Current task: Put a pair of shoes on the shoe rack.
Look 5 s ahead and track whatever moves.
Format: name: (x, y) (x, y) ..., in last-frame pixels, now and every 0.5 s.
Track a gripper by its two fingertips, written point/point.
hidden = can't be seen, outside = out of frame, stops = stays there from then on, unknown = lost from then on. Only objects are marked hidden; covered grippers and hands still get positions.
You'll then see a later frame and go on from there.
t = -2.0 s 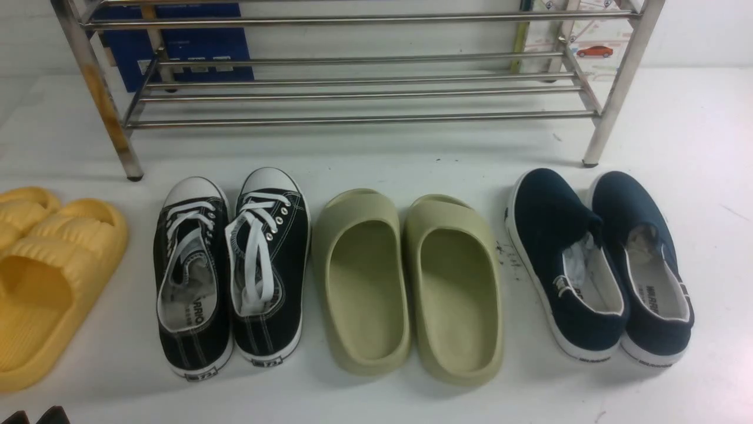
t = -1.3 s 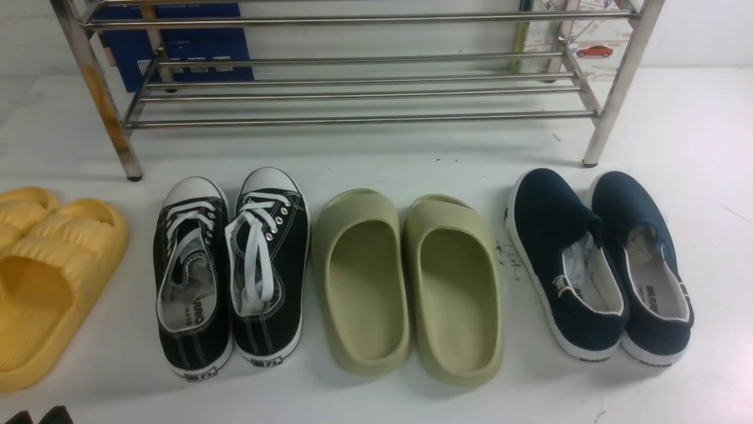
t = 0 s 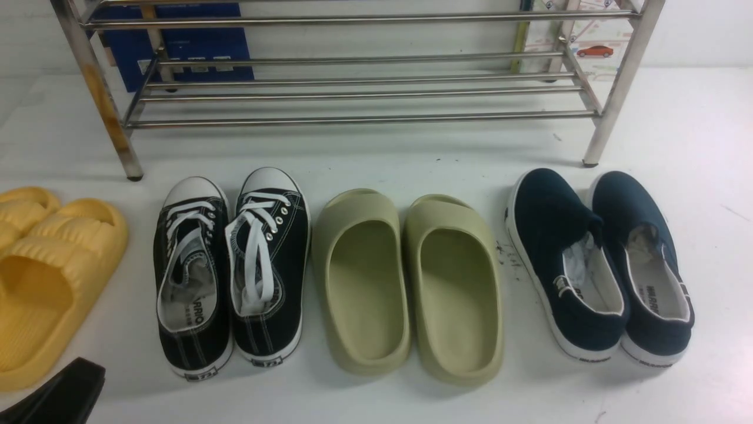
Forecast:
black lace-up sneaker: (193, 278) (193, 278) (193, 278) (193, 278) (193, 278) (171, 241) (153, 177) (166, 111) (184, 109) (196, 96) (199, 92)
robot's left gripper: (82, 382)/(82, 375) (61, 346)/(61, 346) (47, 315)/(47, 315) (119, 328)/(169, 319) (157, 331)/(182, 325) (123, 288)/(123, 288) (88, 199)/(88, 199) (116, 126)/(116, 126) (139, 140)/(140, 140) (155, 115)/(155, 115) (159, 109)/(159, 109)

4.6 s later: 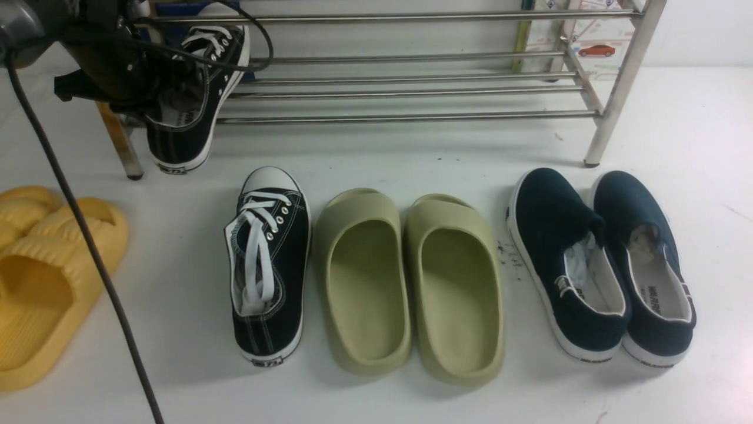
robot's left gripper: (158, 116)/(158, 116) (160, 107)/(160, 107) (159, 114)/(161, 113) (140, 106)/(174, 100) (120, 101)/(131, 100) (118, 165)/(118, 165) (172, 183)/(172, 183) (186, 150)/(187, 150) (184, 141)/(184, 141) (152, 103)/(152, 103) (77, 105)/(77, 105)

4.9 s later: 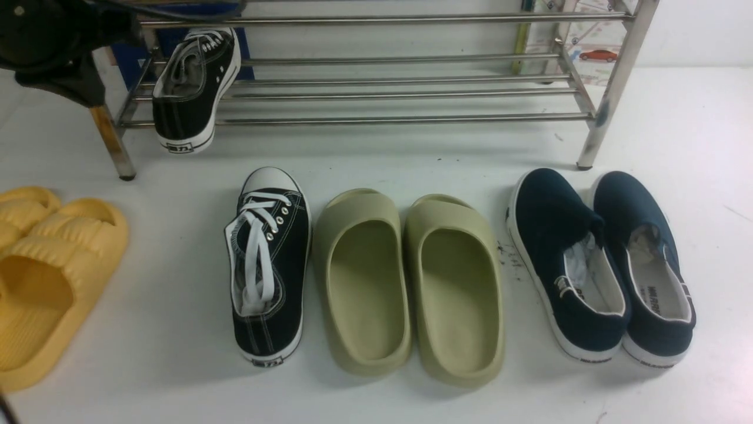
black lace-up sneaker: (268, 266) (268, 266) (268, 266) (268, 266) (268, 266) (268, 266) (268, 266) (268, 266) (268, 266) (269, 262) (265, 238)
robot's left gripper: (96, 98)/(96, 98) (28, 210)/(29, 210) outside outside outside outside (47, 320)/(47, 320) (173, 301)/(173, 301) (221, 286)/(251, 285) (238, 306)/(248, 305) (222, 261)/(223, 261)

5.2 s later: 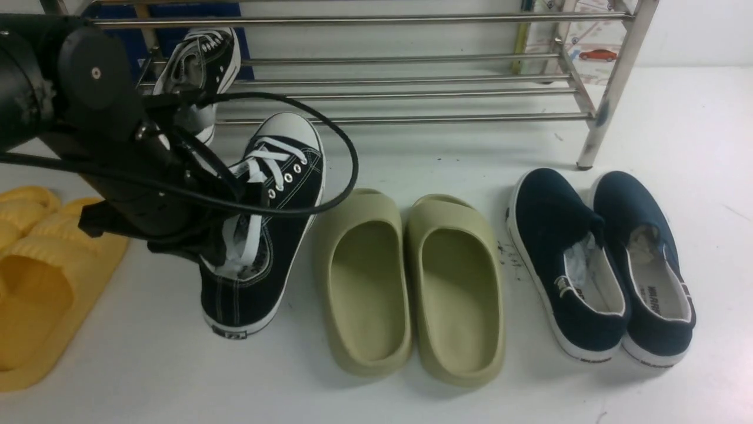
black lace-up sneaker: (262, 226) (267, 168) (265, 123) (253, 117) (262, 108) (263, 99) (265, 93) stops
robot's left gripper: (216, 256)/(217, 256) (222, 181)/(222, 181) (234, 142)/(234, 142) (214, 139)/(214, 139) (235, 122)/(235, 122) (239, 116)/(239, 116) (237, 102)/(237, 102) (232, 95)/(249, 91) (211, 87)/(228, 84) (210, 134)/(210, 134) (271, 175)/(271, 175)

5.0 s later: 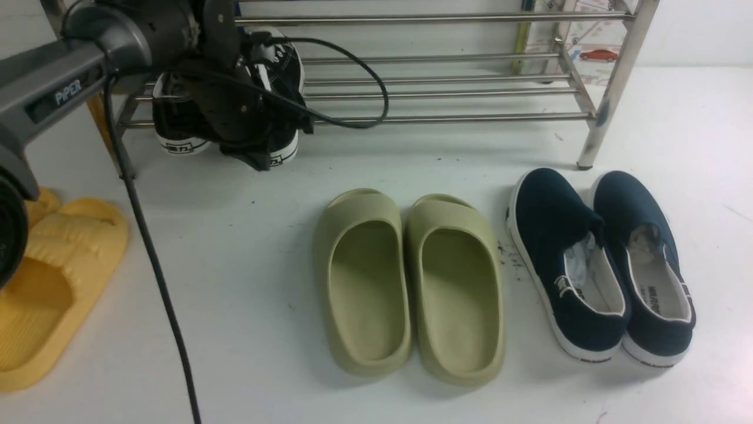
robot's left gripper: (268, 169)/(268, 169) (242, 144)/(242, 144) (291, 152)/(291, 152) (258, 134)/(258, 134) (267, 122)/(267, 122) (151, 111)/(151, 111) (70, 267)/(70, 267) outside outside outside outside

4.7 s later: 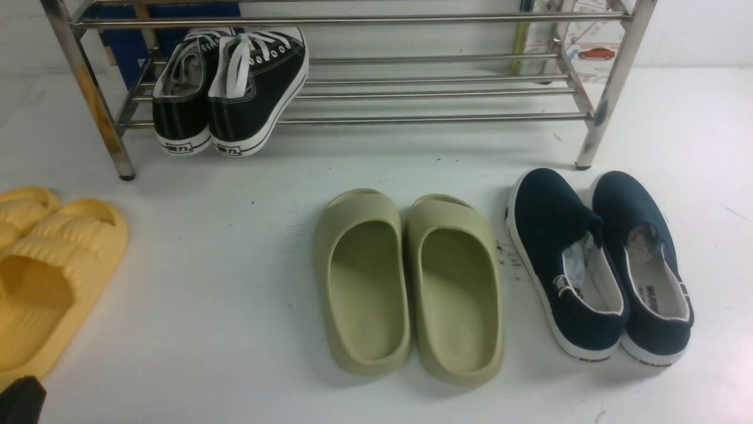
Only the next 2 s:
robot's left gripper: (21, 395)/(21, 395) outside stops

